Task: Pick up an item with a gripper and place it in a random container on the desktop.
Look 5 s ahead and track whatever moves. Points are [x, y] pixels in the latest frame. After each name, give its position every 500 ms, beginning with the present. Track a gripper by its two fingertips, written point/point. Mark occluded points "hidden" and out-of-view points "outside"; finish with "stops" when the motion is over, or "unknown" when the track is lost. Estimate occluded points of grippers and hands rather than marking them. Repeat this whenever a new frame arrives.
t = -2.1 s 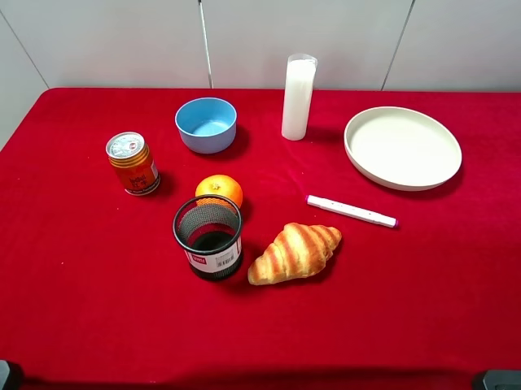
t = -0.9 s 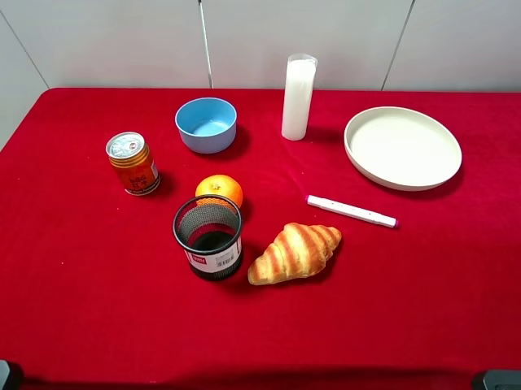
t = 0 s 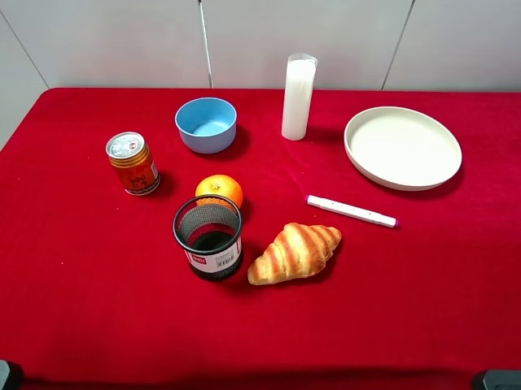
black gripper: outside outside [0, 118]/[45, 147] [25, 125]/[72, 153] [54, 135]/[104, 160] [84, 144]/[137, 167] [105, 156]/[155, 178] [112, 164]/[158, 187] [119, 164]/[153, 184] [121, 166]/[149, 183] [120, 167]/[148, 184]

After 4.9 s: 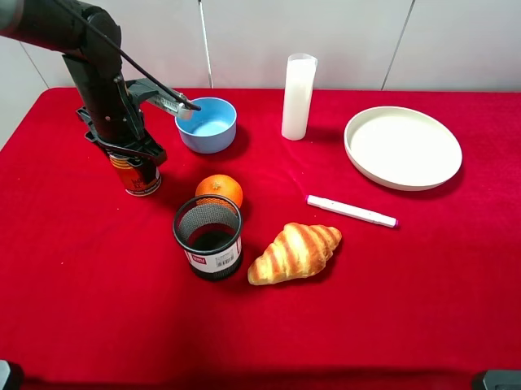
gold drink can: [134, 164] [126, 159] [116, 134] [125, 110] [152, 99] [178, 88] [190, 96] [200, 105] [208, 115] stops
black gripper: [121, 166]/[149, 183] [112, 160]/[142, 177] [100, 135]/[135, 152] [108, 110]/[144, 126] [134, 100]/[170, 115] [160, 91]/[196, 104] [172, 97]/[206, 110] [182, 105]/[215, 118] [191, 113]/[223, 125] [190, 111]/[227, 125] [189, 109]/[230, 124]

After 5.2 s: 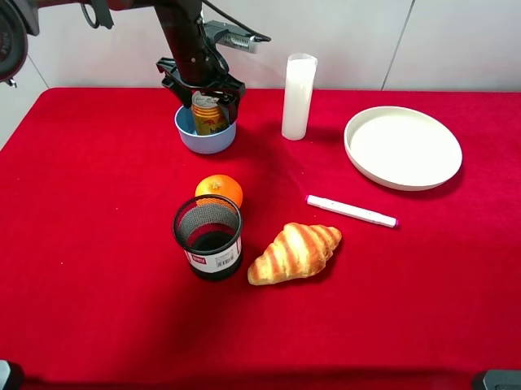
black gripper: [188, 108]/[232, 124] [185, 101]/[229, 117] [185, 84]/[231, 100] [191, 55]/[241, 74] [170, 40]/[226, 61] [113, 33]/[176, 60] outside outside outside outside outside

